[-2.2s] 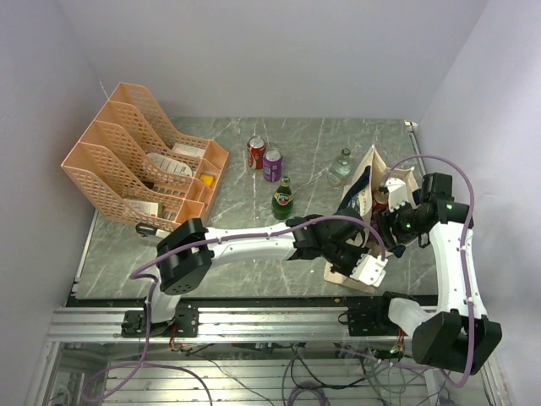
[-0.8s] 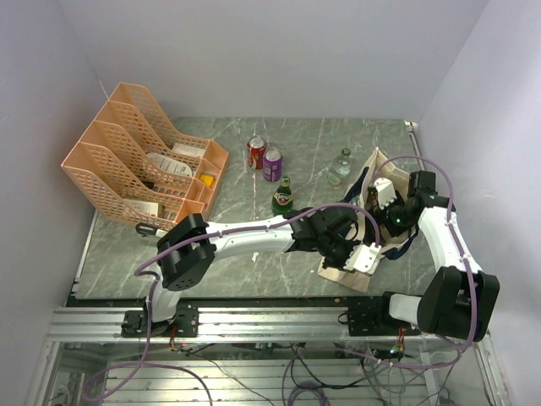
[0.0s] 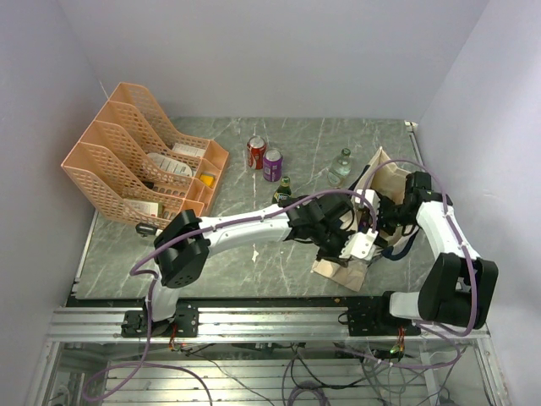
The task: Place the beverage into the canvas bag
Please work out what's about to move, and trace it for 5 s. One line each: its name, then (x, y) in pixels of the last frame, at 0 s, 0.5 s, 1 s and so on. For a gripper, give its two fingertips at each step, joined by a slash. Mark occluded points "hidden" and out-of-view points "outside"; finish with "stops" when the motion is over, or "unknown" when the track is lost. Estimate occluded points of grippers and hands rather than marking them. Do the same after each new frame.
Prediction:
purple Fanta can: hidden hidden hidden hidden hidden hidden (372, 201) (373, 188) (370, 162) (355, 138) (325, 127)
beige canvas bag: (367, 220) (366, 220) (367, 220) (366, 220) (364, 219) (359, 219) (358, 219) (358, 220) stops
left gripper: (320, 256)/(325, 260) (318, 254)/(323, 257) (315, 251)/(320, 254) (313, 247)/(318, 250) (313, 241)/(318, 244) (311, 239)/(317, 243) (314, 235)/(331, 243) (320, 229)/(338, 239) (323, 166)/(337, 180) (325, 119)/(335, 132) (305, 116)/(311, 122)
right gripper: (359, 217)/(369, 236) (359, 217)/(369, 236) (357, 217)/(368, 236) (357, 215)/(367, 234) (357, 211)/(367, 230) (360, 206)/(371, 226) (366, 195)/(375, 217) (374, 183)/(380, 207) (374, 157)/(376, 185) (360, 133)/(357, 163) (330, 121)/(324, 148)

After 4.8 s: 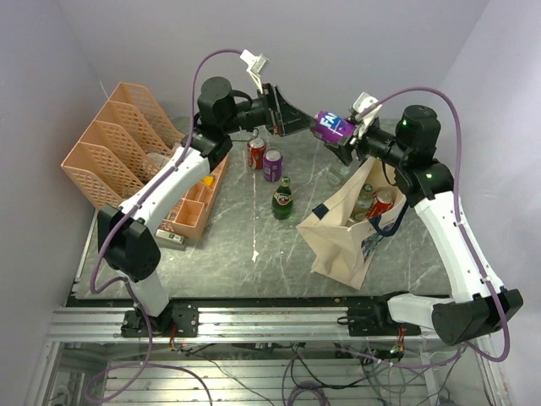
purple Fanta can: (333, 127) (307, 126) (300, 122) (294, 119) (291, 121) (284, 120) (275, 117) (263, 119) (255, 134) (262, 179) (269, 223)
left gripper: (309, 118)/(315, 124) (297, 112)/(303, 117) (289, 109)/(295, 115) (283, 107)/(289, 113) (280, 106)/(287, 112) (276, 102)/(281, 108) (268, 100)/(274, 106) (257, 102)/(262, 109) (252, 121)/(257, 129) (261, 167)/(260, 179) (269, 212)/(264, 229)
right gripper: (338, 122)/(333, 150) (314, 119)/(305, 146) (306, 116)/(297, 142) (299, 114)/(290, 139) (296, 117)/(286, 142) (293, 124)/(280, 151) (301, 133)/(289, 156) (338, 138)/(333, 156) (331, 169)/(331, 188) (320, 157)/(319, 176) (309, 145)/(307, 164)

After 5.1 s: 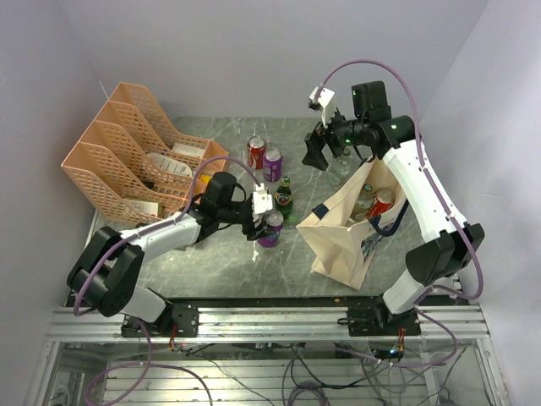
purple Fanta can: (270, 229) (274, 233) (273, 236) (272, 238) (272, 238) (272, 238) (272, 238) (272, 238) (270, 217) (294, 177) (337, 194)
left gripper: (270, 219)/(265, 237) (273, 223)/(266, 242) (272, 227)/(265, 246) (265, 214)/(263, 230) (234, 176)/(237, 188) (209, 155)/(213, 168) (201, 154)/(204, 169) (200, 155)/(204, 170) (204, 158)/(208, 171) (228, 155)/(232, 170) (294, 168)/(298, 188)
right gripper: (308, 143)/(305, 162) (301, 140)/(301, 161) (299, 138)/(300, 159) (301, 146)/(302, 168) (287, 187)/(290, 206) (270, 220)/(281, 237) (263, 235)/(281, 244) (261, 238)/(281, 243) (262, 213)/(281, 220) (293, 167)/(300, 189) (334, 184)/(345, 206)

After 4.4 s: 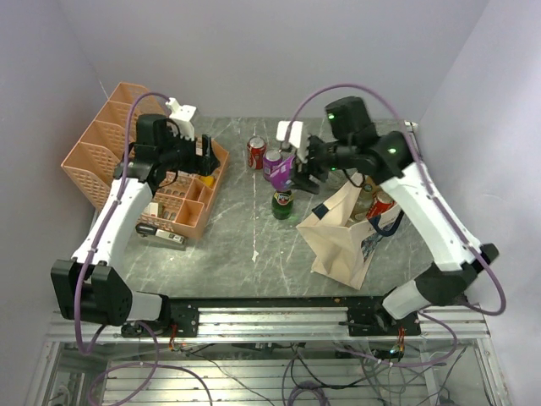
purple Fanta can: (286, 173) (329, 190) (367, 207) (375, 216) (394, 228) (390, 229) (384, 228) (381, 225) (378, 222) (374, 220) (370, 222)
beige canvas bag: (355, 222) (355, 222) (355, 222) (359, 222) (368, 220) stops
left gripper: (215, 153)/(220, 167) (281, 165)/(285, 184) (340, 177)/(343, 200) (340, 188)/(345, 201) (344, 199)/(348, 204) (350, 195)/(356, 205) (356, 222)/(365, 235) (358, 250)/(368, 262) (357, 259)/(365, 266) (354, 264)/(360, 269) (350, 260)/(357, 265)
right gripper: (285, 164)/(291, 186) (326, 181)/(336, 203) (363, 196)/(377, 219) (372, 206)/(385, 228) (388, 215)/(402, 238) (388, 216)/(399, 238) (383, 215)/(392, 236) (379, 214)/(389, 234) (376, 210)/(387, 230) (372, 207)/(383, 225) (366, 210)/(378, 228)

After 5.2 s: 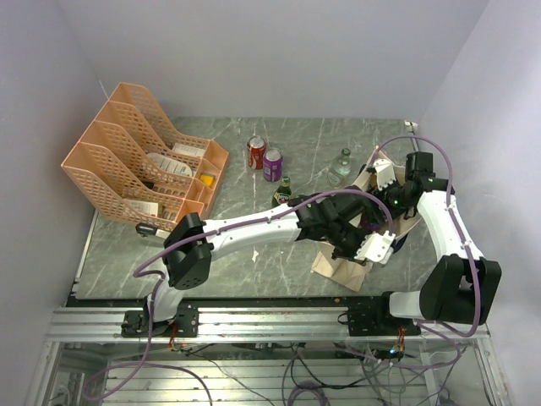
left gripper: (348, 257)/(355, 262) (347, 254)/(353, 259) (346, 253)/(353, 258) (346, 252)/(353, 257) (346, 251)/(353, 256) (347, 250)/(353, 255) (351, 243)/(361, 248) (349, 242)/(359, 247) (347, 256)/(354, 261) (349, 262)/(356, 267) (342, 251)/(349, 256)
right gripper: (364, 211)/(377, 229) (364, 212)/(376, 230) (363, 213)/(375, 231) (363, 214)/(375, 232) (363, 213)/(376, 231) (366, 201)/(381, 219) (374, 163)/(385, 188) (374, 170)/(385, 194) (381, 207)/(395, 231) (385, 212)/(397, 239) (366, 210)/(379, 231)

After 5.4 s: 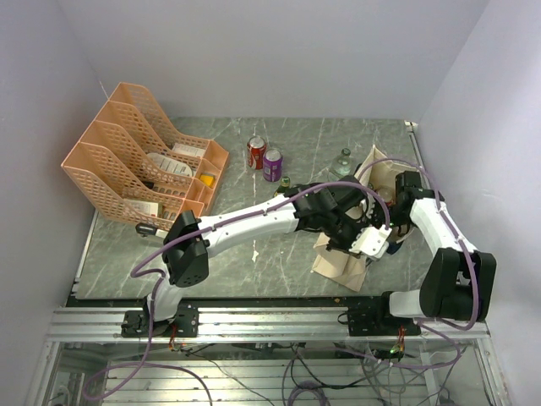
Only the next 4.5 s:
left gripper: (342, 250)/(349, 255) (342, 246)/(349, 251) (342, 246)/(349, 251) (342, 246)/(349, 251) (342, 246)/(349, 251) (342, 243)/(356, 253) (331, 171)/(338, 187) (342, 184)/(347, 203) (339, 204)/(343, 212) (333, 213)/(338, 219)
right gripper: (361, 216)/(373, 235) (356, 220)/(368, 238) (353, 221)/(365, 239) (354, 217)/(366, 236) (359, 204)/(371, 224) (368, 199)/(378, 220) (373, 224)/(385, 244) (370, 244)/(380, 256) stops

